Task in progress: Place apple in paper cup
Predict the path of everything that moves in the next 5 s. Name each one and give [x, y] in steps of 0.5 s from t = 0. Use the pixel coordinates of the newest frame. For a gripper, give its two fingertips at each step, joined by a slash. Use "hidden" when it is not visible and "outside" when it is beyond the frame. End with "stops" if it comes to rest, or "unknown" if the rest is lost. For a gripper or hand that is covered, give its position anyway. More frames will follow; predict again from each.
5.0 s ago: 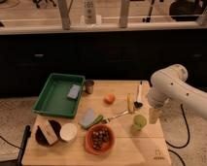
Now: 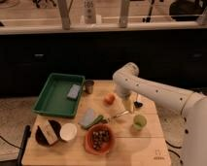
robot's right gripper: [127, 110]/[116, 94] [127, 110]/[114, 94] [125, 109]/[112, 94] [124, 108]/[110, 94] [123, 107]/[109, 94] [122, 106]/[107, 94] [121, 106]/[106, 94] [120, 105]/[104, 94] stops

